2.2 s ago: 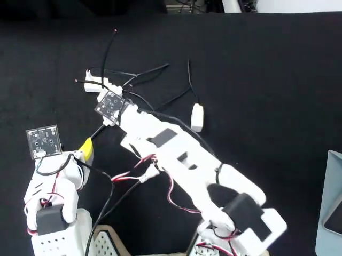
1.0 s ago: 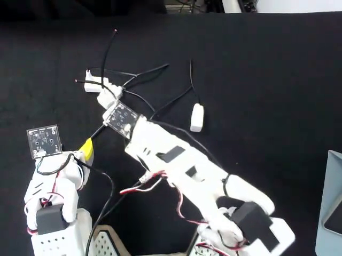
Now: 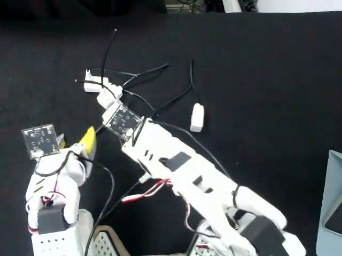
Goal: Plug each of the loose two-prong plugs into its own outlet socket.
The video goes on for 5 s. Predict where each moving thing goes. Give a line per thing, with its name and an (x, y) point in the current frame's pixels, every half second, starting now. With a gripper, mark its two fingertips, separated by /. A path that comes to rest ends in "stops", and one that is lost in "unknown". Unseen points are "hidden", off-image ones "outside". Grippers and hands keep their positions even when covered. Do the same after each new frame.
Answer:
white two-prong plug with black cord: hidden hidden hidden hidden hidden (159, 153) (162, 154) (162, 154) (165, 156) stops
left gripper: (92, 126)/(64, 134) (103, 136)/(77, 130) (104, 135)/(79, 129) (93, 122)/(66, 131) (93, 122)/(66, 131) (94, 124)/(67, 133) (94, 125)/(68, 134) (89, 125)/(63, 135) stops
right gripper: (131, 138)/(140, 130) (129, 144)/(137, 135) (131, 145)/(138, 136) (137, 141)/(146, 133) (139, 143)/(148, 135) (154, 156)/(163, 149) (157, 157)/(167, 150) (158, 158)/(167, 151) (161, 159)/(170, 152) stops

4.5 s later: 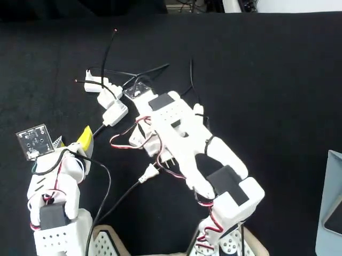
left gripper: (89, 125)/(63, 135) (89, 125)/(63, 135) (89, 125)/(63, 135) (89, 125)/(63, 135) (89, 125)/(63, 135) (84, 115)/(59, 126) (102, 111)/(75, 120) (126, 140)/(98, 126) (104, 120)/(75, 127) (103, 121)/(75, 129) (102, 122)/(74, 131)
right gripper: (160, 158)/(170, 151) (161, 158)/(171, 151) (161, 157)/(171, 150) (160, 154)/(170, 147) (159, 152)/(169, 145) (143, 147)/(152, 140) (128, 162)/(136, 152) (130, 159)/(138, 149) (138, 148)/(147, 139) (136, 146)/(145, 137) (135, 144)/(143, 135)

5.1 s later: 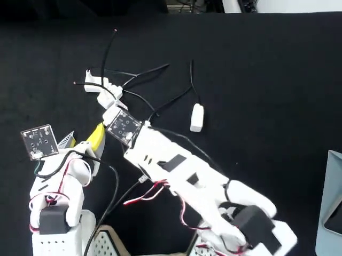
white two-prong plug with black cord: hidden hidden (186, 119) (187, 120) (188, 121) (188, 121) (180, 122) (165, 124) (151, 126) (139, 128) (131, 129)
white outlet socket with black cord: (142, 131) (142, 131) (142, 131) (142, 131) (141, 131) (140, 131) (137, 130) (132, 128) (127, 127) stops
left gripper: (102, 123)/(74, 131) (103, 124)/(75, 132) (121, 133)/(93, 133) (140, 143)/(114, 135) (145, 143)/(122, 134) (145, 139)/(124, 130) (133, 138)/(111, 130) (111, 138)/(87, 134) (90, 139)/(64, 138) (79, 138)/(52, 141) (76, 138)/(50, 142)
right gripper: (134, 143)/(143, 135) (136, 140)/(144, 132) (165, 127)/(176, 121) (180, 122)/(192, 118) (181, 123)/(193, 118) (181, 123)/(193, 118) (173, 124)/(185, 119) (159, 127)/(170, 121) (146, 129)/(155, 122) (134, 132)/(143, 124) (127, 133)/(135, 125)

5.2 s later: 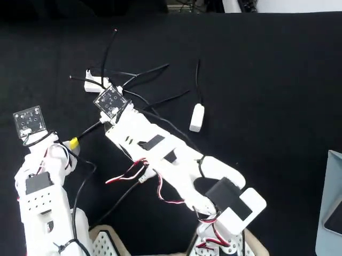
right gripper: (126, 133)/(134, 125) (126, 133)/(134, 125) (127, 132)/(135, 124) (127, 133)/(135, 125) (127, 133)/(136, 125) (126, 134)/(135, 125) (125, 134)/(137, 123) (122, 136)/(138, 120) (118, 133)/(134, 115) (129, 145)/(144, 126) (143, 175)/(155, 156)

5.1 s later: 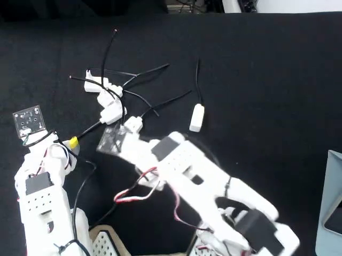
white two-prong plug with black cord: (150, 173) (150, 172) (157, 165) (180, 152) (212, 142) (212, 145) (203, 151) (196, 156) stops
right gripper: (146, 181)/(157, 163) (148, 179)/(155, 166) (156, 171)/(162, 160) (178, 158)/(186, 148) (209, 146)/(219, 141) (208, 149)/(220, 145) (199, 156)/(213, 150) (191, 162)/(207, 155) (192, 161)/(208, 153) (193, 162)/(204, 153) (191, 162)/(203, 154)

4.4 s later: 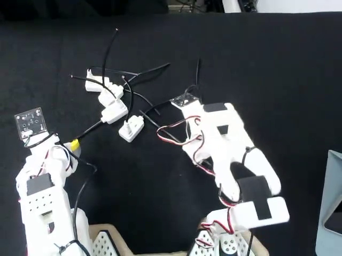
white two-prong plug with black cord: (196, 156) (195, 157) (194, 158) (193, 159) (192, 162) (191, 164) (190, 166) (189, 168) (190, 170) (191, 166) (196, 153)
right gripper: (193, 162)/(205, 153) (191, 162)/(203, 154) (190, 163)/(201, 155) (188, 164)/(199, 156) (187, 166)/(198, 158) (186, 167)/(197, 160) (185, 170)/(196, 163) (185, 172)/(195, 164) (185, 173)/(196, 166) (186, 169)/(197, 162) (191, 156)/(202, 150)

